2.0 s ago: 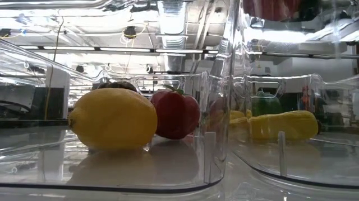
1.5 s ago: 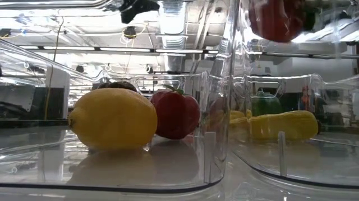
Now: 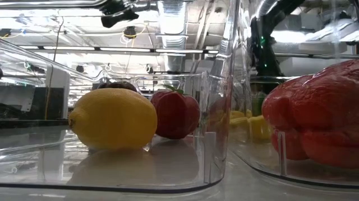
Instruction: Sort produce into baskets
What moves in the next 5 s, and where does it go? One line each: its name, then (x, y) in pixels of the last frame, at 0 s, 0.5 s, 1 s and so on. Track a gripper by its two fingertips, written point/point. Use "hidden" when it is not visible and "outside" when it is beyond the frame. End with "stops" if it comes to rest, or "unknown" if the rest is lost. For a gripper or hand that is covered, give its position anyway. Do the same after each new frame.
robot's left gripper: (137, 16)/outside (135, 15)/(134, 0) (133, 12)/outside (134, 9)/outside (153, 8)/outside outside outside outside (153, 7)/outside (146, 11)/outside (146, 12)/outside
robot's right gripper: (280, 108)/(287, 107) (300, 120)/(304, 119) (305, 124)/(307, 122) (262, 65)/(266, 72) outside/(265, 8) outside outside/(292, 30) (245, 50)/(251, 65) (245, 92)/(249, 96) (250, 110)/(247, 113) (251, 121)/(249, 122)

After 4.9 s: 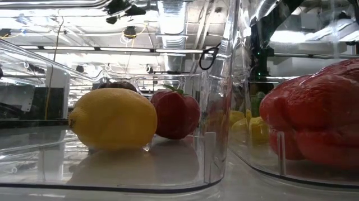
red chili pepper: hidden hidden (257, 42) (274, 26) (269, 124) stops
robot's left gripper: (146, 12)/outside (146, 11)/outside (147, 15)/(156, 3) (159, 11)/outside (160, 10)/outside (163, 10)/outside (161, 18)/outside (161, 19)/outside (159, 21)/(167, 3) (154, 28)/(164, 16) (164, 10)/outside
robot's right gripper: (252, 121)/(249, 122) (247, 111)/(247, 112) (242, 31)/(239, 41) (266, 14)/(256, 29) (276, 21)/(260, 46) (239, 67)/(235, 73) (242, 104)/(239, 105) (243, 125)/(241, 123) (248, 122)/(247, 122) (268, 56)/(263, 61) (315, 9)/(300, 22)

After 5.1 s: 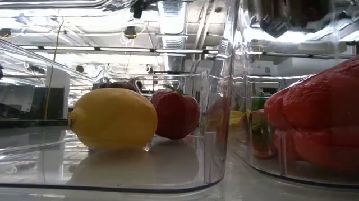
red chili pepper: (269, 124) (263, 124) stops
green bell pepper: (266, 108) (266, 108) (266, 108) (266, 108) (266, 108) (265, 108) (256, 92) (245, 43) (253, 14) (275, 36) (297, 59)
robot's left gripper: outside outside outside (158, 37)/(165, 24) (163, 28)/(168, 13) (161, 25)/(166, 9) (158, 28)/(162, 13) (159, 22)/(163, 3) outside outside outside
robot's right gripper: (329, 9)/(308, 26) (293, 24)/(275, 46) (242, 61)/(243, 67) (269, 61)/(267, 77) (267, 78)/(260, 89) (264, 99)/(254, 105) (259, 96)/(253, 102) (246, 16)/(239, 38) outside outside (283, 2)/(269, 43)

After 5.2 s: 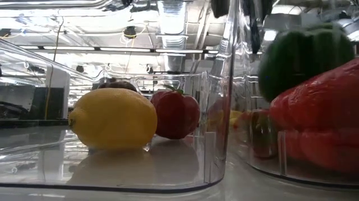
green bell pepper: (306, 68) (300, 70) stops
green lime: hidden hidden hidden hidden hidden (176, 82) (180, 104) (183, 119) stops
robot's left gripper: outside outside outside outside outside outside outside (138, 1)/outside stops
robot's right gripper: (261, 26)/(254, 53) (243, 95)/(236, 99) (244, 114)/(236, 116) (241, 120)/(236, 120) (208, 64)/(205, 71) outside/(176, 11) (210, 50)/(207, 62) (219, 105)/(218, 107) (220, 115)/(217, 116) (225, 122)/(224, 121) (231, 98)/(230, 100)

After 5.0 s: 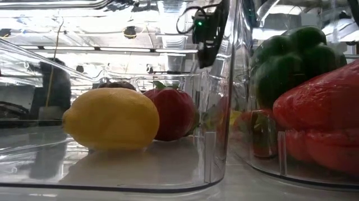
green lime: hidden hidden hidden hidden hidden hidden (184, 54) (188, 116) (187, 119) stops
red tomato: (168, 113) (168, 113) (168, 113) (168, 113) (168, 113) (168, 113) (161, 113) (153, 113) (154, 113) (152, 114) (151, 114)
robot's left gripper: (137, 2)/outside (137, 2)/outside (137, 2)/outside outside outside outside outside (162, 54)/(167, 38) (185, 99)/(190, 88) (192, 118)/(192, 112) (195, 122)/(192, 121)
robot's right gripper: (231, 98)/(230, 100) (250, 116)/(247, 118) (243, 122)/(241, 124) (221, 76)/(217, 82) outside/(186, 19) outside/(192, 9) outside/(187, 30) (229, 51)/(224, 63) (245, 30)/(242, 43) (253, 29)/(249, 45) (255, 30)/(251, 45)

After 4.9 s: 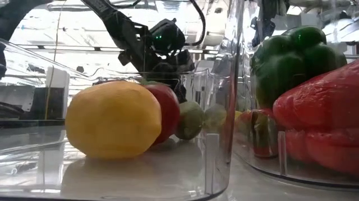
robot's left gripper: (196, 119)/(193, 118) (194, 128)/(191, 128) (192, 125)/(191, 124) (181, 50)/(180, 44) (156, 35)/(149, 20) (164, 25)/(164, 1) outside outside outside outside outside
robot's right gripper: (255, 30)/(251, 44) (253, 28)/(249, 43) (251, 29)/(248, 44) (244, 43)/(245, 53) (252, 64)/(252, 72) (278, 92)/(279, 96) (266, 110)/(271, 112) (263, 109)/(270, 112) (262, 118)/(272, 119) (269, 128)/(277, 127) (267, 118)/(270, 118)

